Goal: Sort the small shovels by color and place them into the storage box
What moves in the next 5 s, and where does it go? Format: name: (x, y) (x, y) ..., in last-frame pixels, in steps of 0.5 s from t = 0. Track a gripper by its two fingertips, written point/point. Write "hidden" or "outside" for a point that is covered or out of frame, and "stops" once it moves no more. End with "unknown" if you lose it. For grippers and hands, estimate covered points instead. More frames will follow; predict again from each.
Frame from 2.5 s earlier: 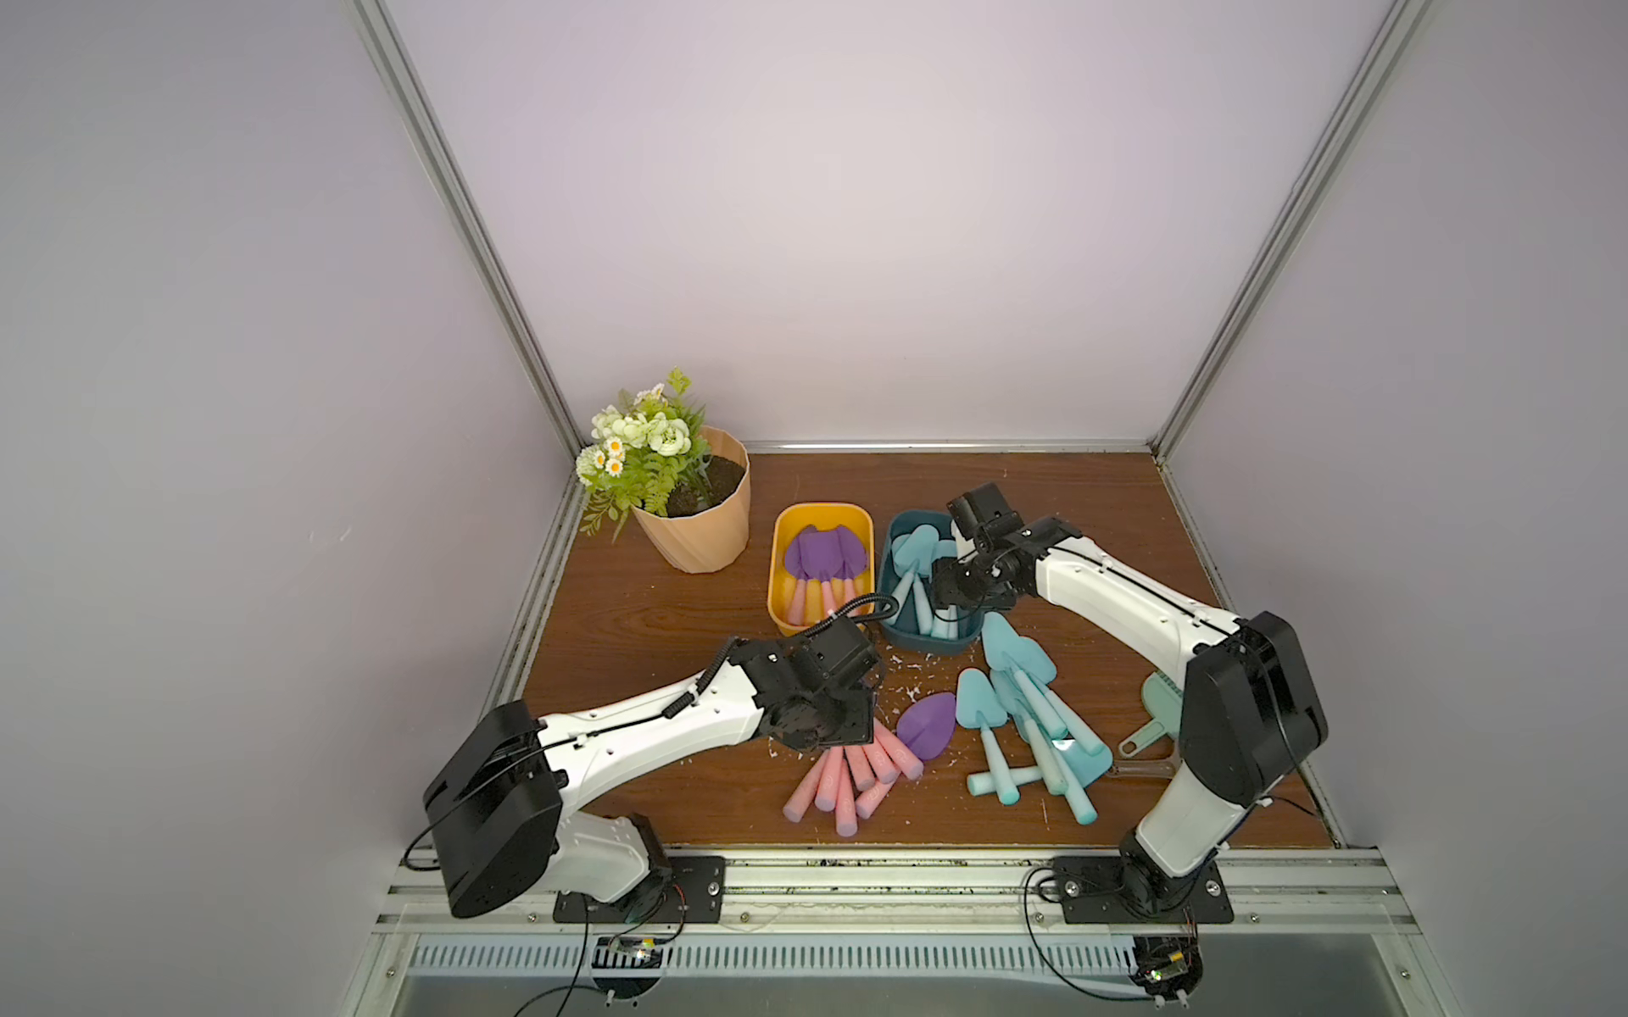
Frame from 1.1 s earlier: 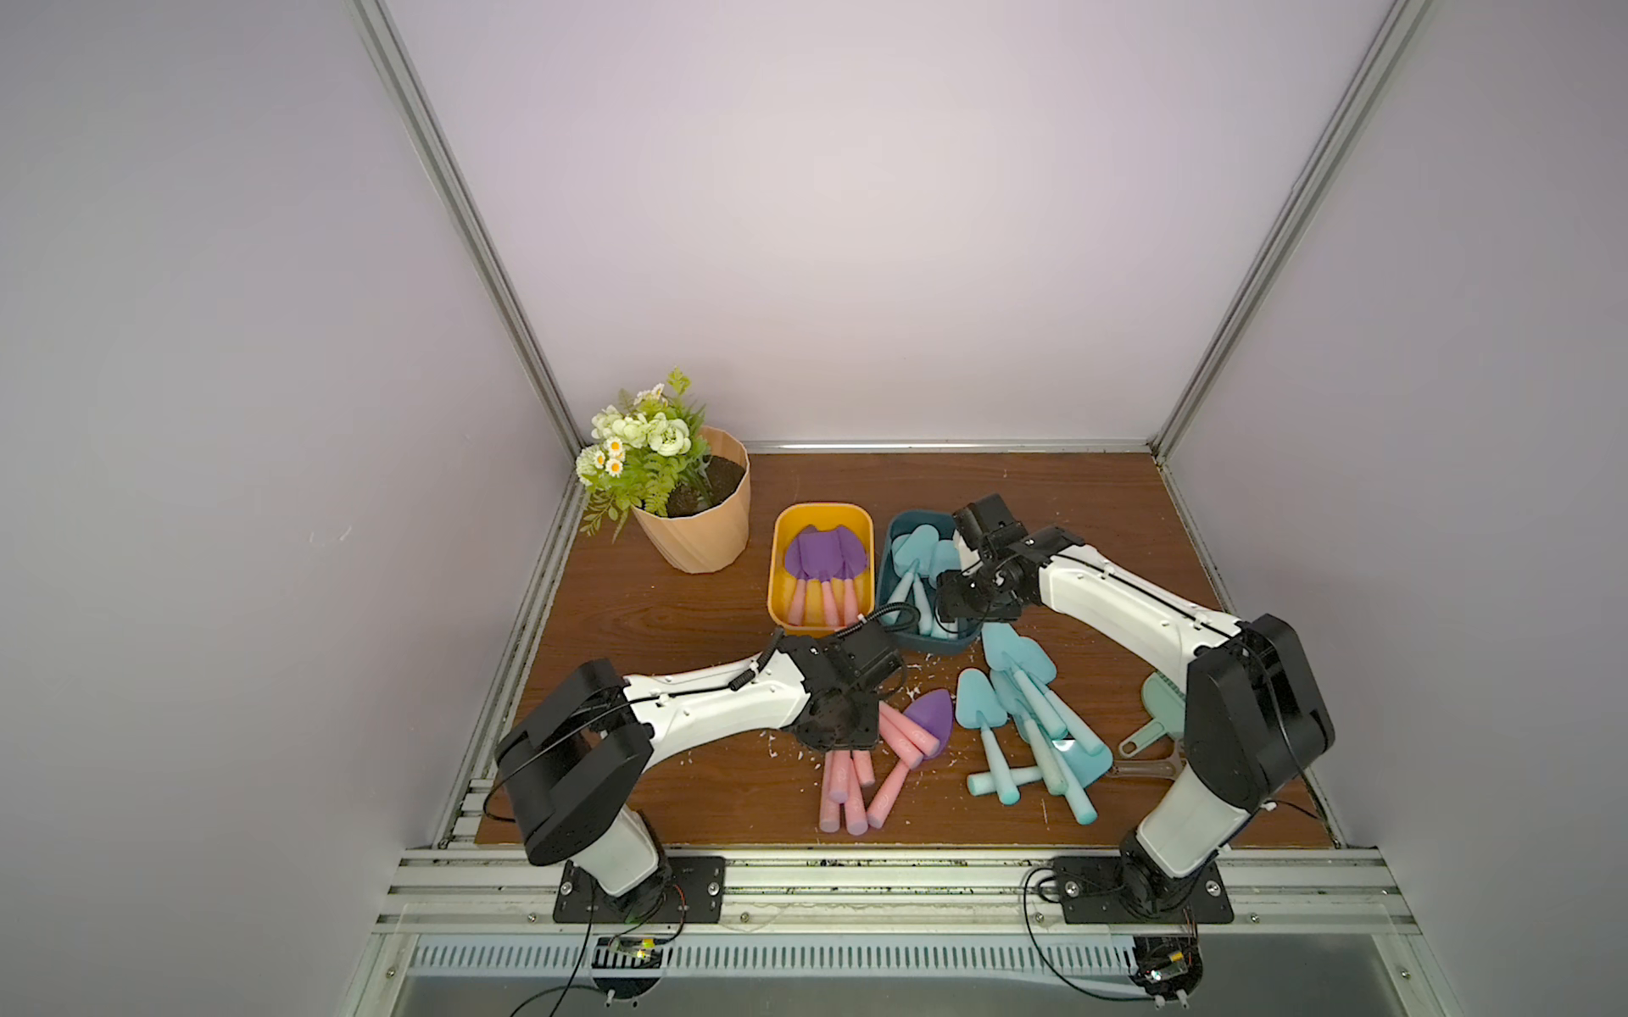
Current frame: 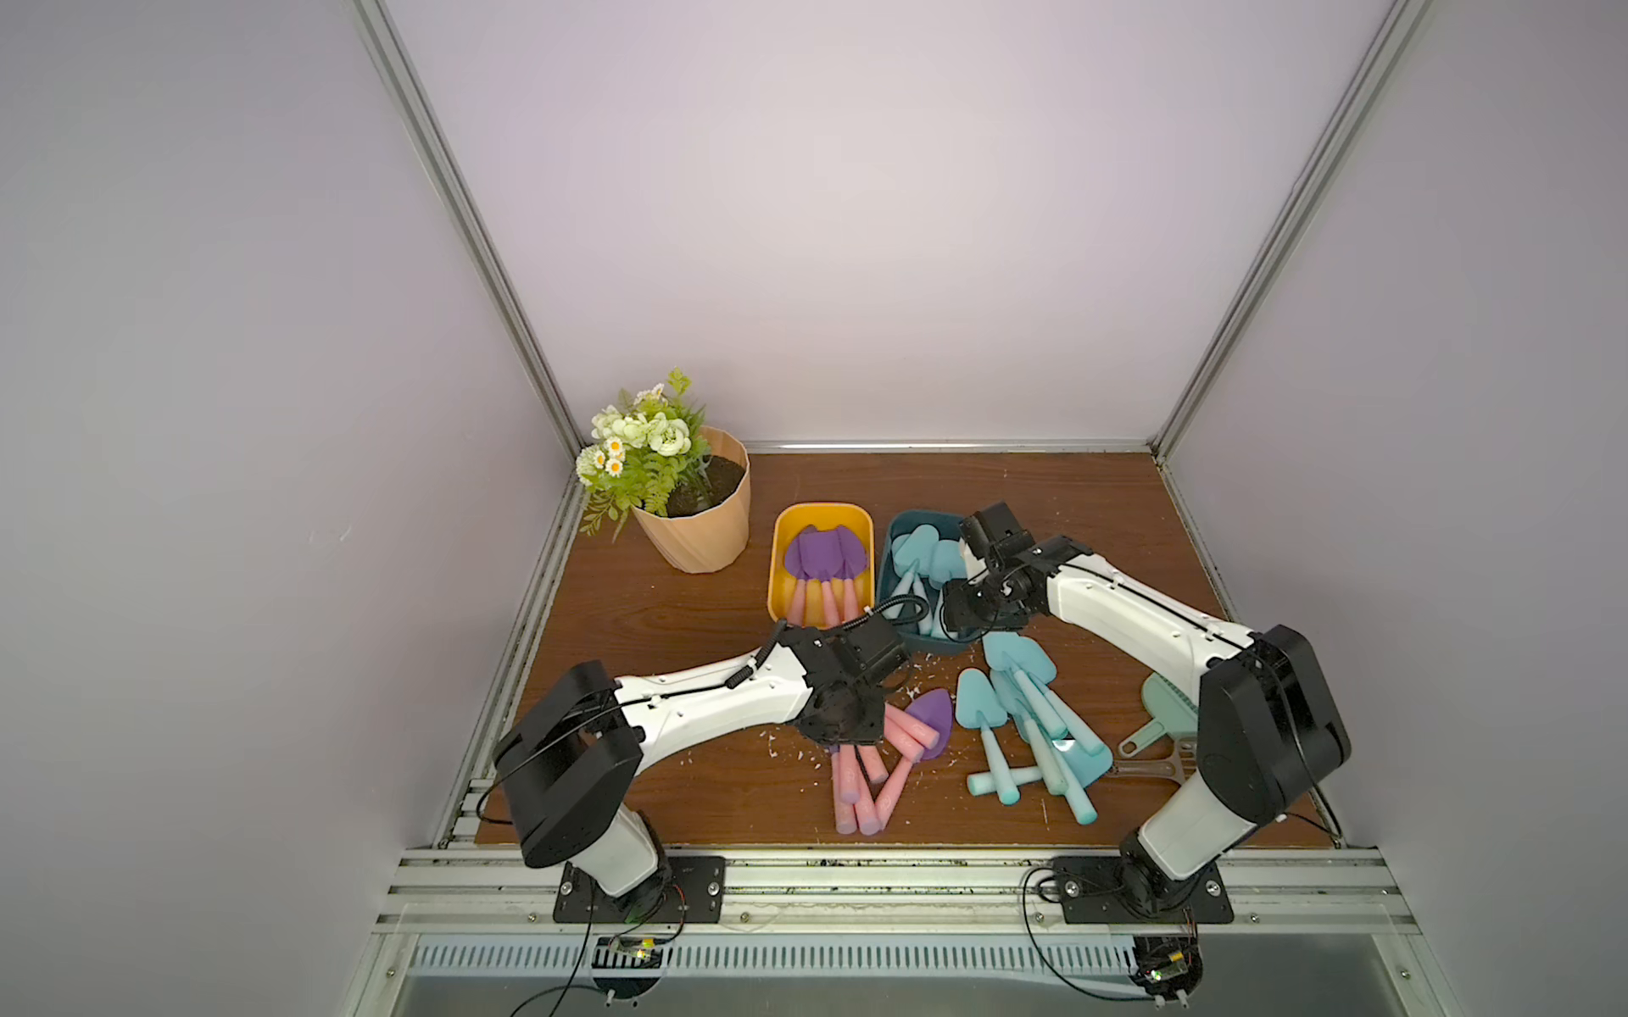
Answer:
purple shovel with pink handle: (852, 720) (852, 720) (854, 720) (855, 720) (856, 717) (852, 714) (841, 693) (836, 605) (834, 594) (831, 583) (829, 575)
robot's left gripper: (845, 733)/(869, 733) (867, 724)/(895, 725) (829, 690)/(864, 685) (799, 665)/(832, 658) (802, 656)/(825, 653) (826, 651)/(826, 651) (829, 649)/(830, 649) (803, 511)/(804, 511) (810, 516)/(811, 516) (803, 538)/(830, 533) (802, 514)/(833, 507)
robot's right gripper: (940, 618)/(976, 617) (943, 618)/(978, 618) (942, 616)/(978, 616) (941, 612)/(977, 612) (946, 614)/(982, 614) (947, 609)/(985, 610) (947, 611)/(984, 613) (941, 589)/(978, 593) (947, 590)/(985, 595) (953, 635)/(992, 639) (1007, 685)/(1044, 693)

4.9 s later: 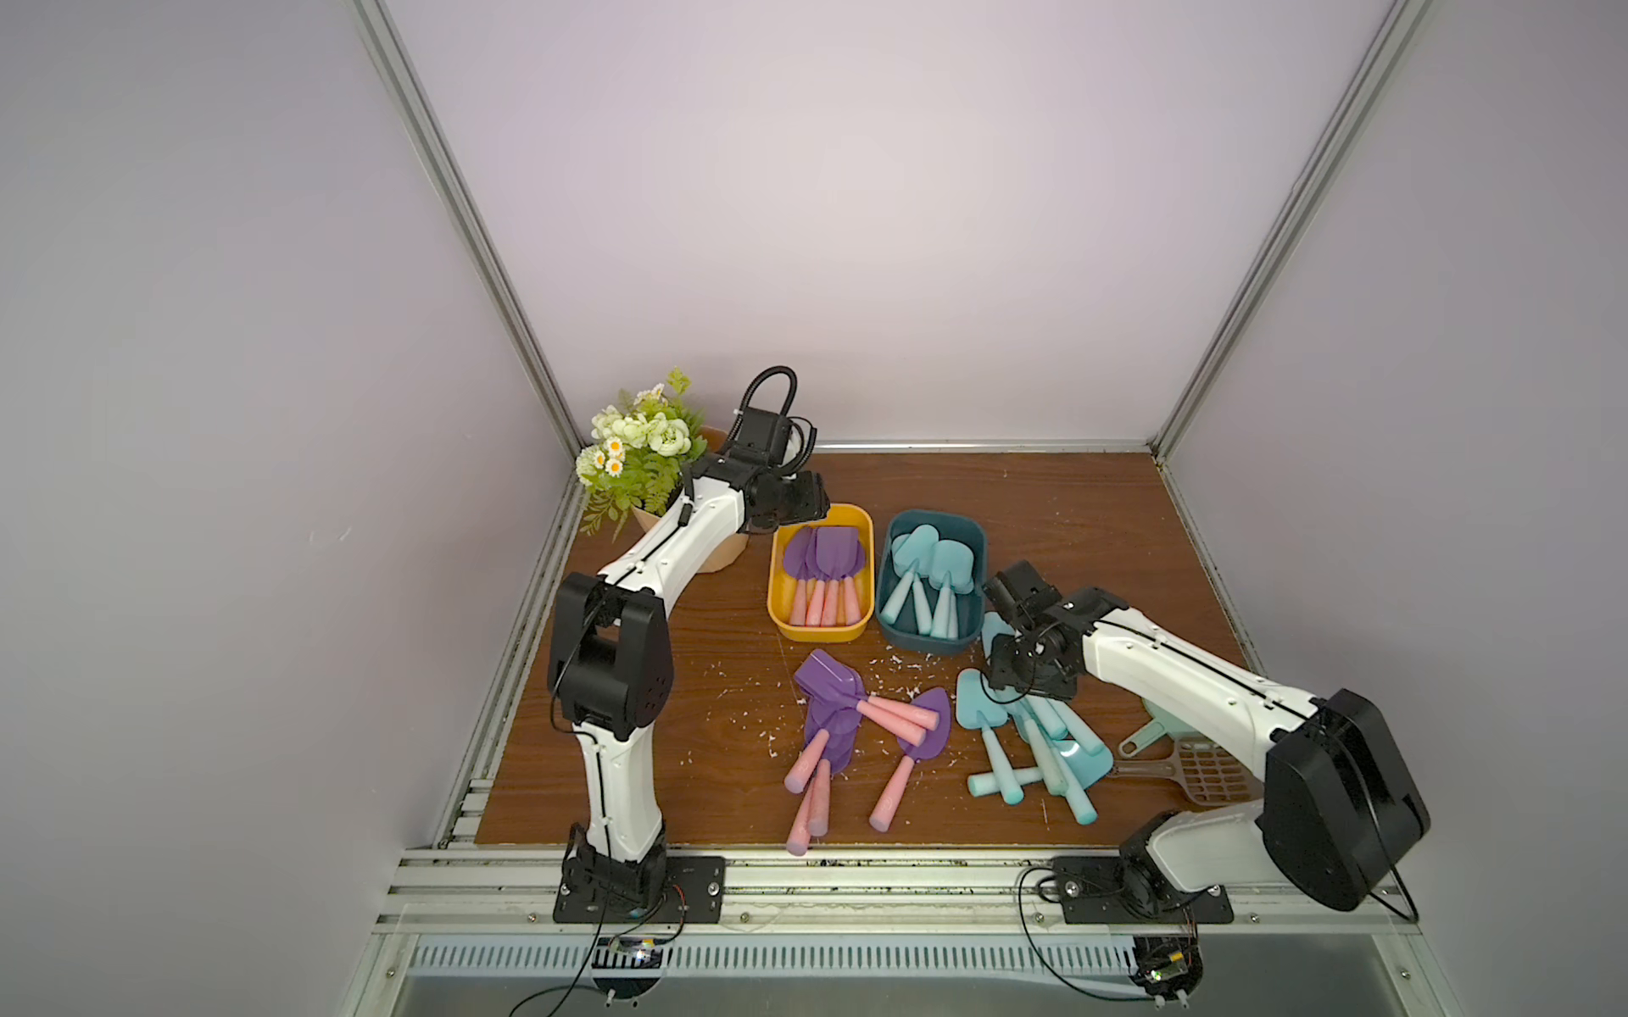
light blue shovel: (1017, 671) (1017, 671) (1018, 672) (1016, 656) (991, 575) (949, 576) (918, 577) stops
robot's left gripper: (800, 512)/(831, 505) (801, 532)/(833, 526) (800, 542)/(832, 535) (801, 545)/(832, 538) (794, 574)/(826, 568) (770, 606)/(804, 601) (764, 621)/(799, 616) (789, 645)/(826, 644) (799, 723)/(839, 729) (799, 757)/(821, 759) (790, 748)/(806, 749)
robot's right gripper: (999, 677)/(1039, 684) (1009, 683)/(1037, 690) (1009, 694)/(1036, 699) (1018, 683)/(1031, 686) (973, 576)/(986, 579) (905, 585)/(916, 588) (895, 584)/(923, 593) (911, 555)/(941, 562) (924, 587)/(955, 592) stops

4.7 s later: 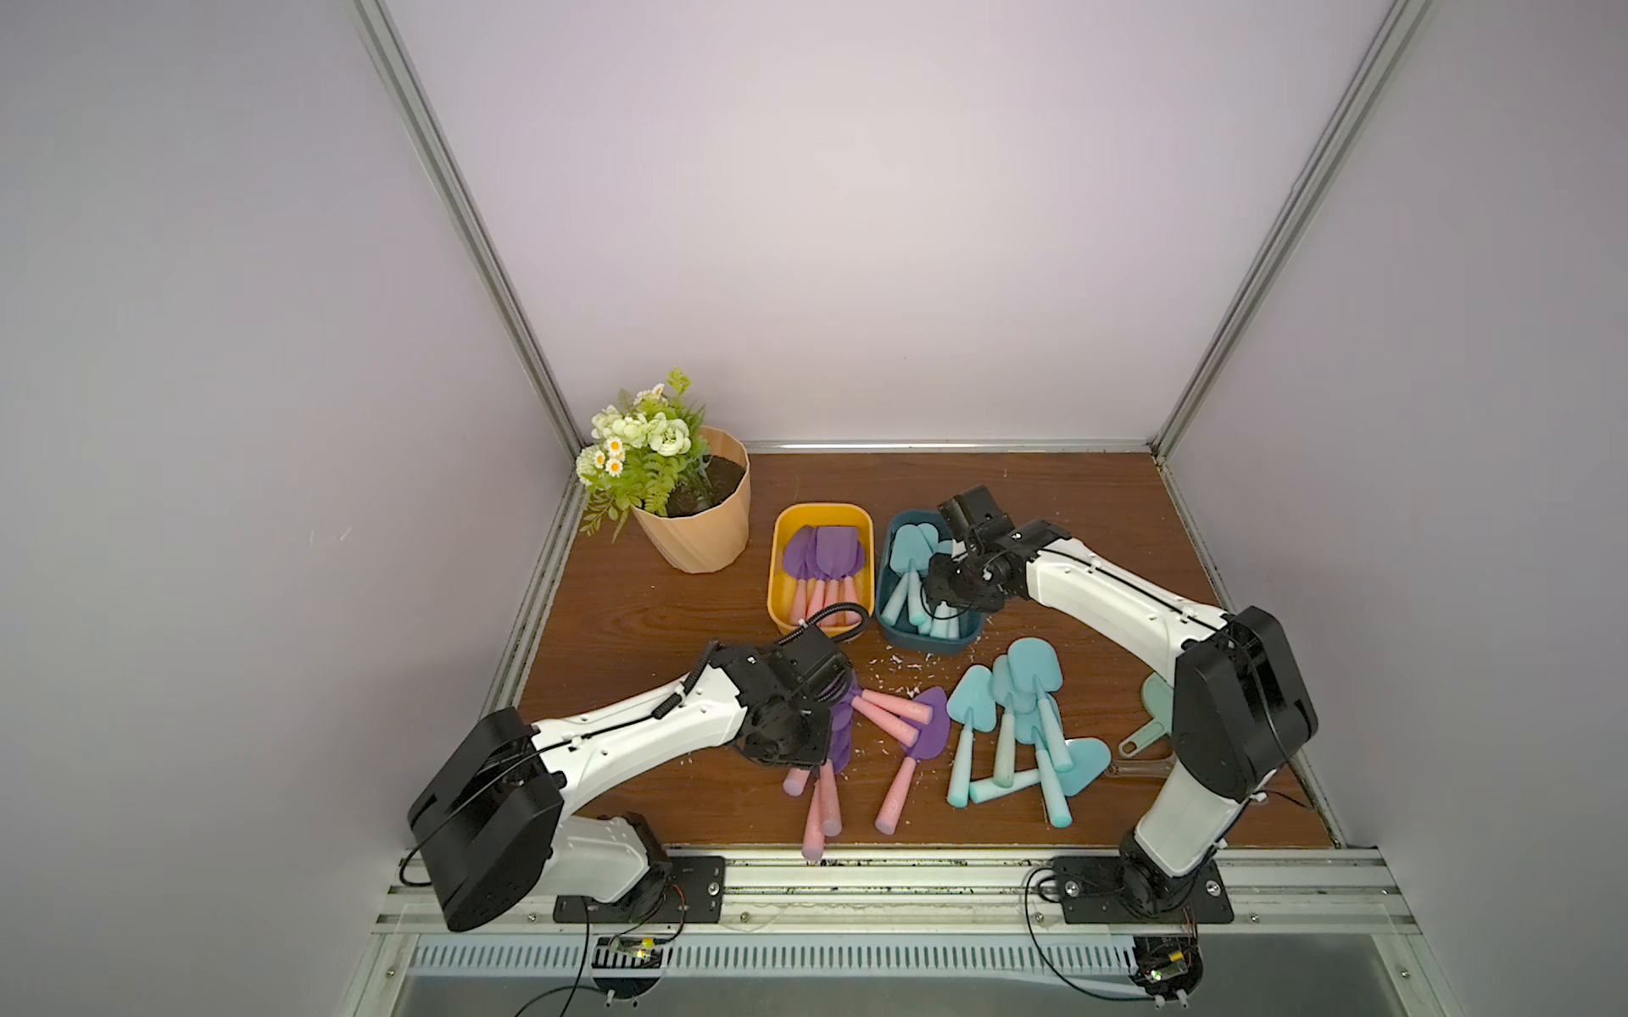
pointed purple shovel with pink handle: (824, 732) (804, 709) (773, 694) (795, 583) (811, 554) (810, 570) stops
square purple shovel with pink handle: (857, 692) (839, 679) (845, 666) stops
square purple shovel with pink handle: (852, 702) (832, 684) (842, 671) stops
light blue shovel: (1043, 694) (1043, 694) (1043, 694) (1043, 694) (1043, 694) (1043, 694) (1043, 694) (1043, 694) (1047, 700) (1027, 671) (968, 586)
robot's left gripper: (801, 759)/(817, 761) (776, 734)/(792, 736) (731, 719)/(747, 723) (773, 575)/(789, 576) (796, 570)/(809, 569) (794, 590)/(821, 587) (800, 567)/(829, 563) (801, 577)/(829, 573) stops
robot's right gripper: (926, 589)/(957, 594) (924, 583)/(954, 589) (931, 586)/(960, 593) (939, 585)/(969, 591) (955, 579)/(987, 586) (963, 584)/(995, 591) (998, 656)/(1032, 666) (1030, 710)/(1064, 721) (1034, 724)/(1058, 731) (1043, 704)/(1057, 708) (977, 587)/(990, 591)

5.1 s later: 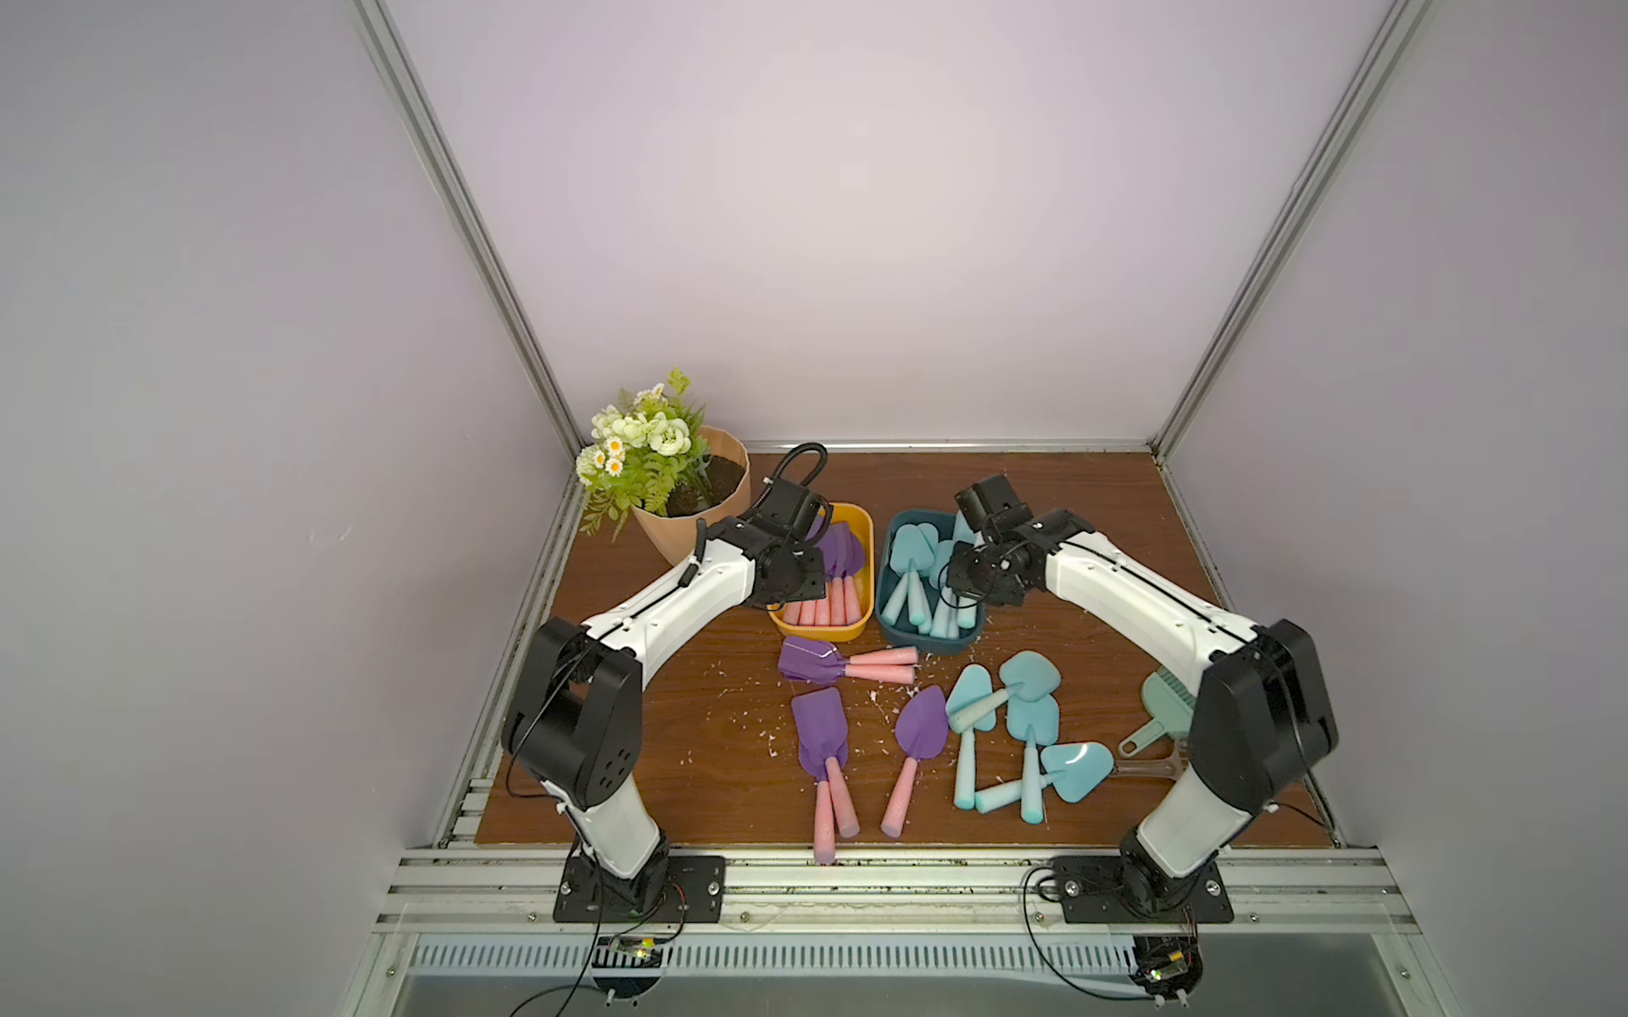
pointed purple shovel with pink handle: (913, 753) (913, 753) (913, 753) (913, 753) (915, 756) (914, 724) (912, 678) (865, 581) (846, 572) (834, 567) (831, 567)
light blue shovel: (956, 570) (921, 575) stops
robot's left gripper: (791, 588)/(820, 585) (782, 593)/(812, 590) (775, 631)/(810, 630) (798, 714)/(836, 716) (870, 766)/(912, 777) (884, 796)/(916, 807) (885, 790)/(900, 795) (836, 614)/(852, 614) (809, 594)/(822, 595) (812, 602)/(838, 602) (811, 592)/(845, 593)
robot's right gripper: (957, 584)/(970, 587) (917, 599)/(935, 604) (931, 571)/(963, 580) (938, 587)/(971, 592) (944, 605)/(977, 608) (978, 598)/(1012, 603) (982, 599)/(1015, 604) (982, 595)/(1015, 603) (980, 589)/(1012, 597) (969, 657)/(1002, 665) (976, 704)/(1011, 719)

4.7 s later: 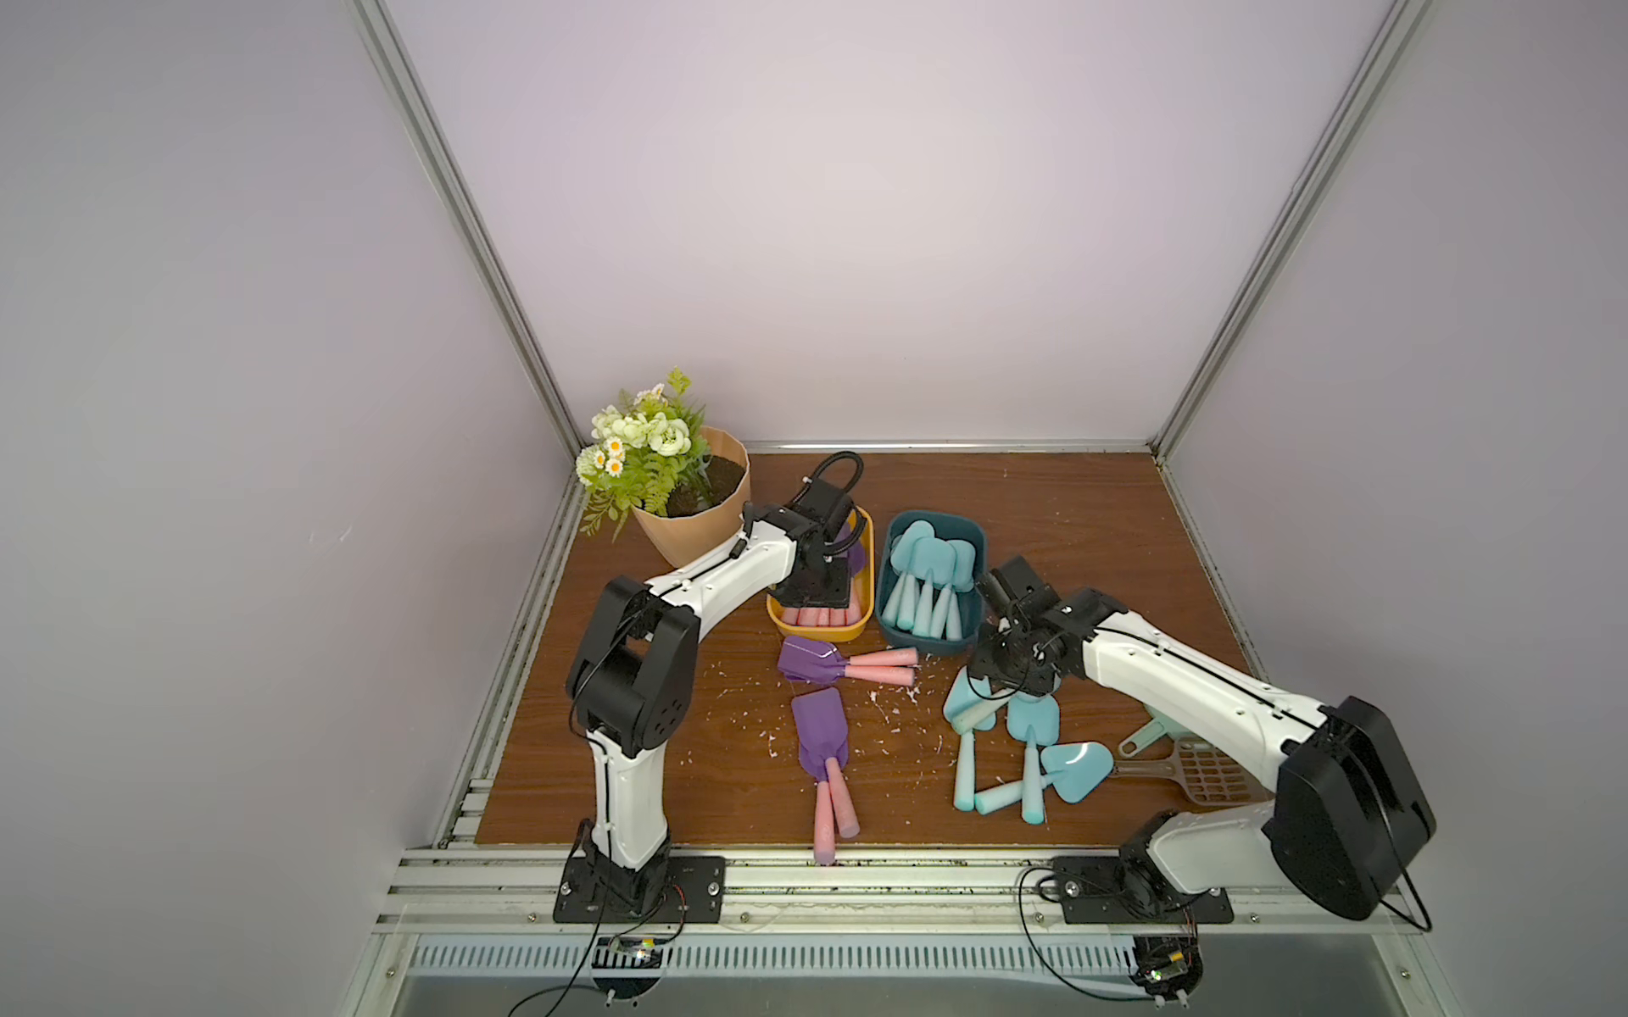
square purple shovel with pink handle: (827, 758) (827, 758) (827, 758) (827, 758) (827, 758) (827, 758) (827, 758) (827, 758) (829, 761) (839, 768) (855, 736)
light blue shovel: (1010, 686) (1012, 692) (1016, 701) (1018, 672) (995, 598) (946, 580) stops
robot's left gripper: (810, 600)/(843, 600) (811, 586)/(846, 586) (805, 598)/(840, 598) (807, 596)/(842, 596) (807, 595)/(842, 595) (789, 599)/(826, 600) (779, 620)/(817, 620) (809, 720)/(850, 729) (829, 769)/(870, 778) (835, 783)/(863, 787) (837, 735)/(847, 736)
robot's right gripper: (971, 666)/(1005, 676) (972, 711)/(1005, 729) (969, 708)/(997, 727) (984, 720)/(997, 728) (973, 590)/(987, 596) (947, 593)/(960, 596) (947, 594)/(981, 601) (958, 598)/(994, 604) (960, 604)/(994, 608) (972, 607)/(1006, 611) (974, 602)/(1008, 607)

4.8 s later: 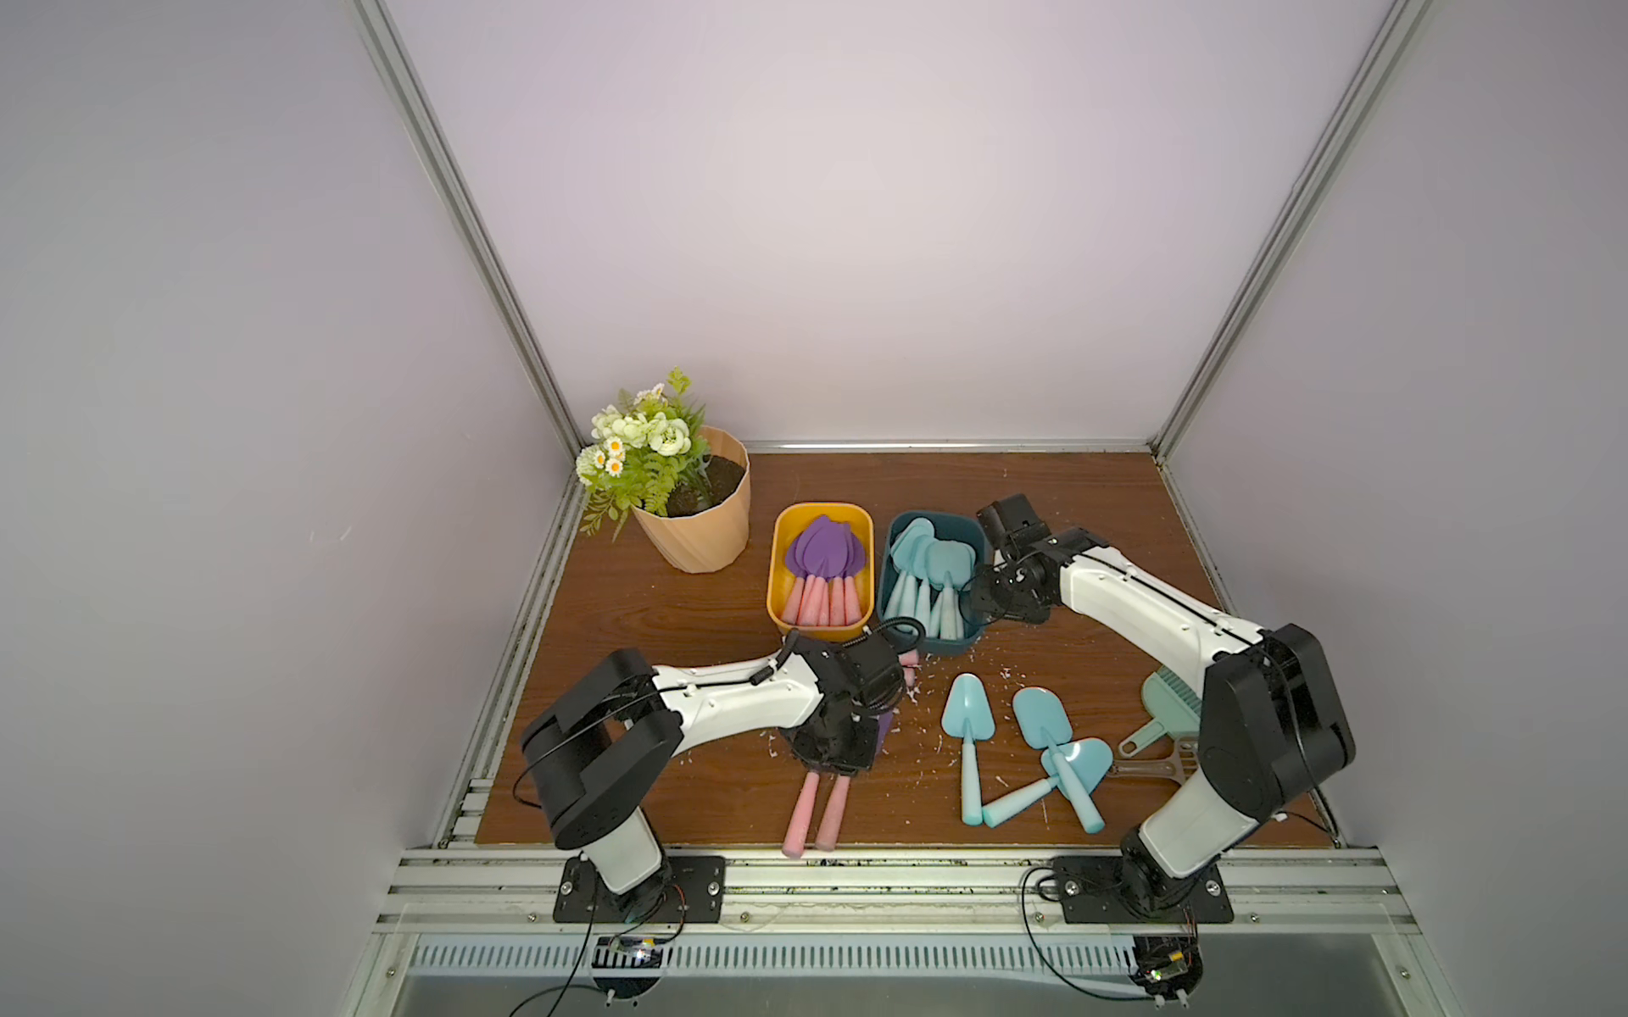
square purple shovel with pink handle: (847, 768) (872, 673) (833, 546) (824, 564) stops
light blue shovel: (969, 740) (969, 740) (969, 740) (969, 740) (969, 740) (971, 738) (954, 607) (936, 583) stops
robot's left gripper: (841, 769)/(851, 771) (867, 679)/(878, 680) (826, 535)/(835, 534) (815, 578)/(844, 575) (816, 556)/(849, 552) (813, 571)/(846, 567) (809, 569)/(843, 566) (800, 592)/(834, 590) (777, 635)/(814, 633) (786, 736)/(828, 738) (780, 812)/(814, 811)
robot's right gripper: (974, 601)/(1008, 606) (975, 600)/(1009, 607) (982, 595)/(1016, 604) (980, 614)/(1014, 624) (951, 737)/(987, 739) (965, 780)/(978, 781) (942, 619)/(956, 622) (930, 590)/(942, 593) (917, 589)/(945, 594) (934, 575)/(969, 579) (933, 586)/(967, 590)

